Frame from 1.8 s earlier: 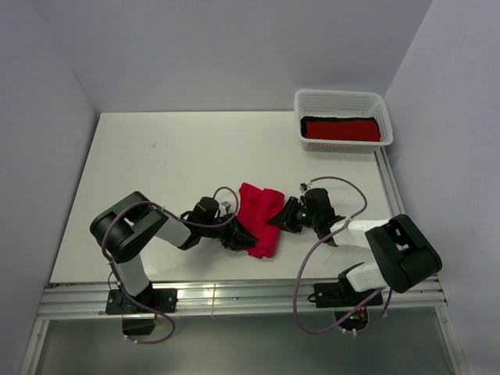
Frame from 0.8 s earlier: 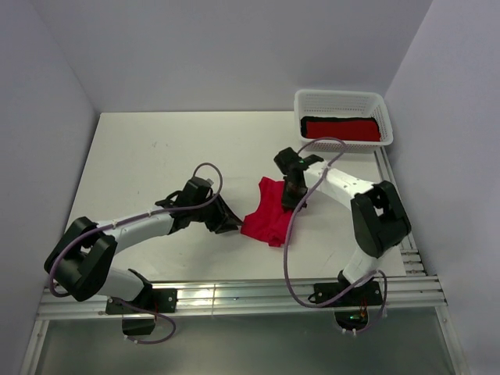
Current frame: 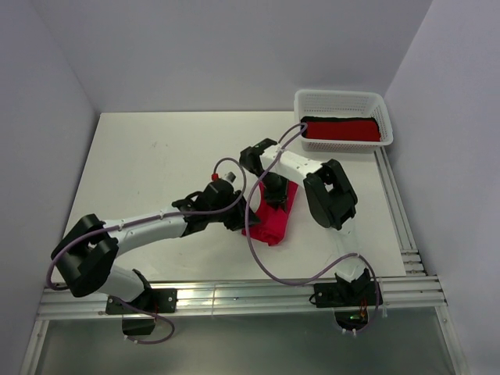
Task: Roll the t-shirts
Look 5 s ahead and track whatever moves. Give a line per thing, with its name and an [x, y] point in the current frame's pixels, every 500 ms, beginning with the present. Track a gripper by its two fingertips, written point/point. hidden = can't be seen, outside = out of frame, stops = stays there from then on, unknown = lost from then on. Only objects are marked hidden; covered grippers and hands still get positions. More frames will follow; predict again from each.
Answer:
robot's left gripper: [254, 224]/[260, 221] [263, 216]/[275, 213] [256, 234]/[276, 232] [249, 230]/[272, 231] [252, 223]/[277, 226] [257, 225]/[277, 229] [269, 230]/[270, 230] [263, 231]/[264, 230] [263, 232]/[264, 232] [259, 231]/[259, 231] [258, 230]/[259, 229]
robot's right gripper: [282, 212]/[285, 212] [275, 210]/[278, 210] [275, 211]/[277, 211] [275, 212]/[278, 212] [275, 214]/[278, 214] [275, 214]/[278, 214] [274, 214]/[277, 214] [269, 209]/[280, 210] [267, 198]/[289, 200] [269, 202]/[289, 204] [279, 197]/[281, 197]

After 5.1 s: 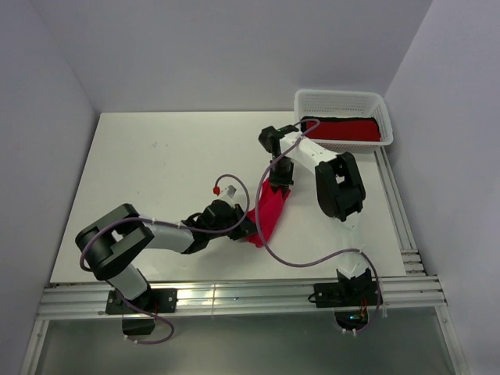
bright red t-shirt: [268, 213] [273, 216] [283, 227] [289, 230] [291, 228] [290, 228] [288, 228] [286, 229] [277, 232] stops
robot's left gripper: [259, 230]/[260, 230] [261, 229]/[261, 229] [266, 237]/[267, 236] [269, 238]/[269, 237] [269, 237]/[270, 237] [269, 238]/[270, 237] [268, 237]/[269, 237] [264, 238]/[265, 238] [249, 237]/[256, 235] [240, 232]/[252, 228] [222, 238]/[243, 228]
robot's right gripper: [280, 198]/[282, 198] [287, 200]/[290, 201] [304, 221]/[307, 221] [304, 223]/[317, 225] [309, 204]/[328, 213] [308, 212]/[308, 212] [294, 223]/[294, 223] [294, 215]/[294, 215] stops

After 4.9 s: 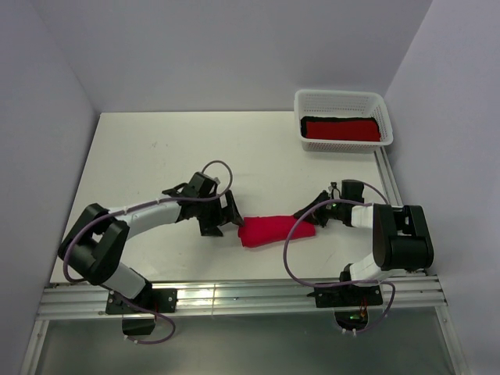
bright red t-shirt: [276, 230] [275, 230] [275, 230] [276, 231] [272, 224] [265, 217] [263, 215] [263, 215] [263, 210] [266, 173] [273, 129]
robot's left gripper: [223, 234]/[243, 224] [239, 246]/[257, 233] [244, 242]/[259, 227] [248, 237]/[253, 231] [247, 227]/[247, 227] [236, 219]/[236, 218] [235, 218]/[235, 218] [235, 217]/[235, 217] [234, 216]/[235, 216] [240, 180]/[240, 179] [249, 125]/[250, 125]
robot's right gripper: [295, 215]/[295, 215] [295, 216]/[295, 216] [295, 216]/[295, 216] [296, 216]/[296, 216] [299, 210]/[305, 216] [297, 204]/[311, 218] [282, 209]/[296, 221] [282, 208]/[292, 216] [286, 210]/[286, 210] [291, 171]/[291, 171] [296, 112]/[296, 112]

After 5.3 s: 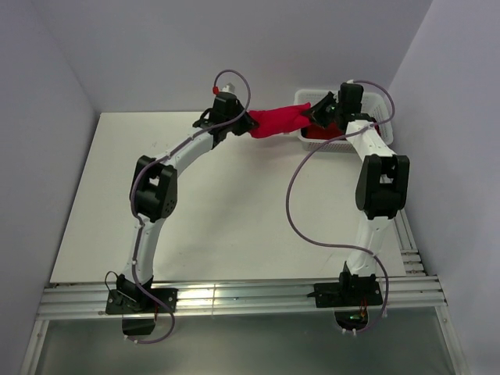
bright red t-shirt: [279, 120] [290, 122] [275, 134] [258, 141] [269, 134] [274, 139] [276, 129] [278, 136] stops
white plastic basket: [343, 120] [342, 120] [312, 128] [288, 146] [285, 149] stops
dark red rolled t-shirt: [342, 130] [341, 130] [312, 138] [292, 158] [290, 162] stops
black rolled t-shirt: [340, 123] [339, 123] [309, 131] [285, 150] [281, 153] stops
robot's left gripper: [258, 125]/[258, 125] [273, 122]/[274, 121] [266, 127]/[267, 127] [245, 137]/[245, 137] [252, 132]/[252, 132] [256, 149]/[256, 149] [259, 140]/[259, 140] [258, 147]/[259, 147] [257, 148]/[260, 146] [251, 150]/[262, 144] [250, 150]/[260, 144]
robot's right gripper: [303, 114]/[303, 114] [311, 127]/[311, 127] [286, 140]/[286, 140] [267, 157]/[268, 157] [288, 122]/[288, 123] [290, 127]/[291, 127] [294, 115]/[295, 115] [298, 126]/[298, 127] [297, 125]/[300, 129] [297, 122]/[302, 127] [296, 121]/[302, 126]

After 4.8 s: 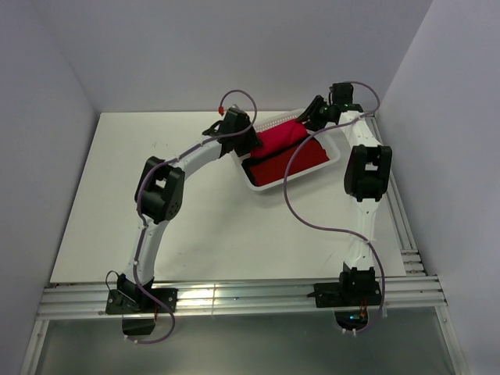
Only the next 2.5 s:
robot's left gripper: [251, 150]/[262, 144] [248, 149]/[259, 143] [245, 145]/[258, 138] [239, 136]/[257, 126] [202, 131]/[225, 119] [168, 188]/[187, 177]
robot's right gripper: [296, 121]/[302, 126] [296, 120]/[303, 126] [297, 119]/[305, 126] [306, 100]/[319, 112] [330, 104]/[344, 117] [321, 173]/[337, 183]

